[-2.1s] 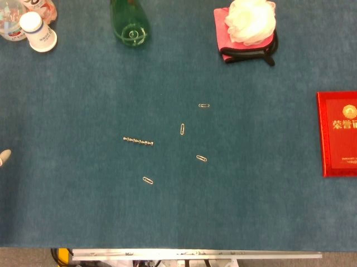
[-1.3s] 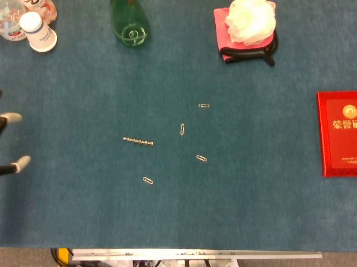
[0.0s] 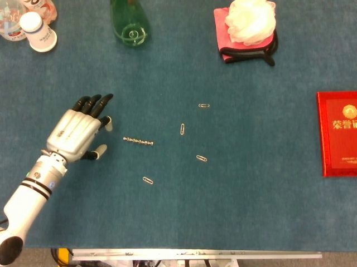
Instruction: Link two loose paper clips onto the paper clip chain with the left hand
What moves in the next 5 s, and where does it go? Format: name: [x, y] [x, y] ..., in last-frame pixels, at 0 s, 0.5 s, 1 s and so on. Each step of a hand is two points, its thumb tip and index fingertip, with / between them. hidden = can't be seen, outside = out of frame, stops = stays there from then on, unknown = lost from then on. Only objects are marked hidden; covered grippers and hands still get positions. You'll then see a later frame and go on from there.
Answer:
beaded metal chain: [138, 141] [138, 141] [138, 141] [138, 141] [138, 141] [138, 141] [138, 141] [137, 141] [135, 142] [131, 145] [128, 149]
left five-fingered robot hand: [105, 146]/[110, 130] [115, 148]/[119, 133] [121, 146]/[124, 133] [124, 145]/[125, 133] [127, 146]/[127, 135] [134, 148]/[133, 137] [133, 145]/[131, 138] [132, 145]/[129, 140] [130, 146]/[127, 141] [126, 149]/[124, 144] [125, 158]/[123, 152]

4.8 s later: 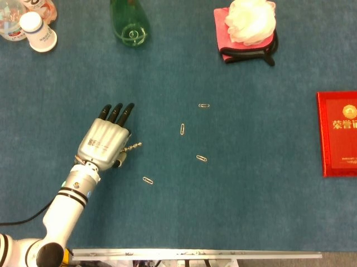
beaded metal chain: [128, 149] hidden hidden [134, 183] [139, 186] [139, 183] [141, 175] [148, 165] hidden hidden hidden
silver paper clip: [148, 180] [148, 180] [148, 180] [148, 180] [148, 180] [148, 178] [149, 170] [155, 161] [164, 151] [168, 143] [171, 139]
left five-fingered robot hand: [124, 153]/[122, 147] [125, 166]/[123, 160] [129, 180]/[127, 174] [136, 189]/[135, 182] [139, 193]/[139, 185] [141, 189]/[140, 183] [143, 182]/[142, 175] [150, 171]/[149, 165] [159, 161]/[158, 155] [165, 152]/[163, 146] [168, 148]/[167, 141]

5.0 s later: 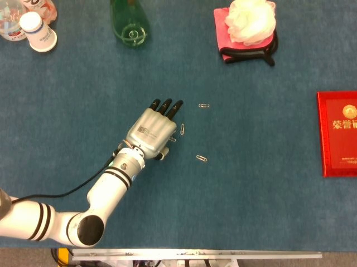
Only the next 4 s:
beaded metal chain: hidden hidden hidden [178, 134] [169, 133] [120, 122] [95, 135] [89, 139] [89, 139]
silver paper clip: [171, 139] [174, 133] [180, 133] [183, 133] [175, 129] [127, 119] [108, 134] [103, 137] [103, 137]
silver paper clip: [182, 129] [182, 129] [183, 129] [184, 129] [175, 125] [124, 113] [110, 130] [104, 136] [104, 136]
left five-fingered robot hand: [168, 148]/[167, 141] [171, 142]/[170, 135] [177, 142]/[175, 136] [180, 142]/[178, 136] [171, 140]/[168, 134] [126, 129]/[122, 121] [98, 133]/[96, 122] [57, 142]/[59, 116] [12, 156]/[8, 144]

